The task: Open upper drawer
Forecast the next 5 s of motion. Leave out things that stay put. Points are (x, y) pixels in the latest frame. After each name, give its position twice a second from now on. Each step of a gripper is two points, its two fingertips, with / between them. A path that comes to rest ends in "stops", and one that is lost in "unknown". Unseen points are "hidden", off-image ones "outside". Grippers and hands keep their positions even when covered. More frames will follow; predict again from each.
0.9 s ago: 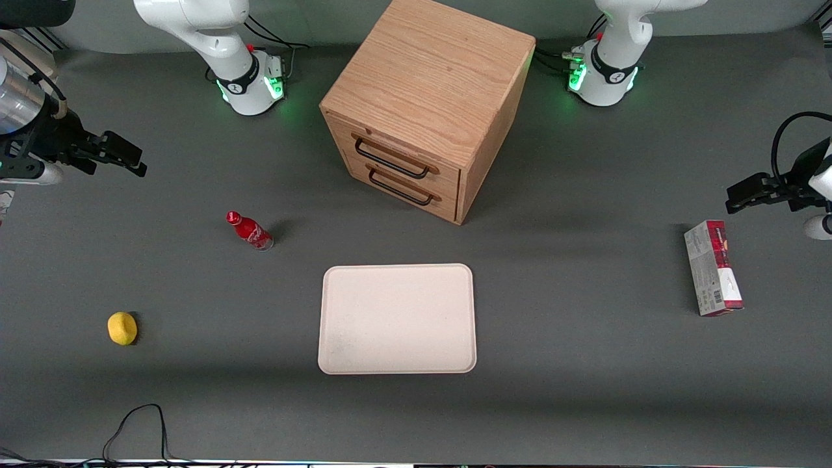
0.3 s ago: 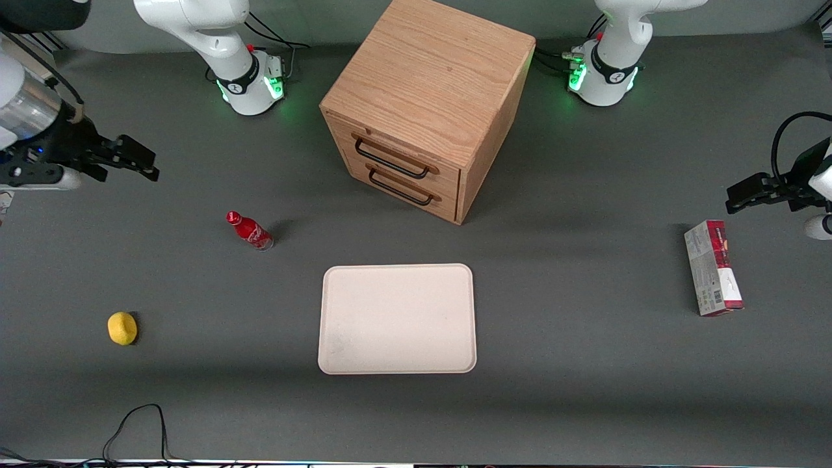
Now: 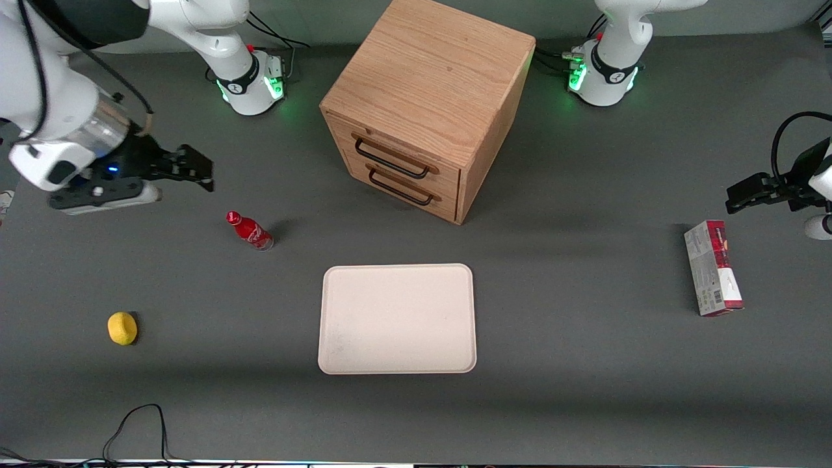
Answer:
upper wooden drawer with black handle: (417, 112) (417, 112) (417, 112) (417, 112) (417, 112) (414, 117) (395, 151) (375, 186) (369, 196) stops
gripper: (163, 195)/(212, 187) (269, 181)/(312, 158) (336, 164)/(362, 126) (365, 183)/(384, 145) (373, 195)/(391, 159) (371, 206)/(388, 170) (347, 239)/(367, 203) (306, 278)/(330, 242) (278, 299)/(308, 263) (181, 305)/(222, 275) (115, 212)/(161, 207)

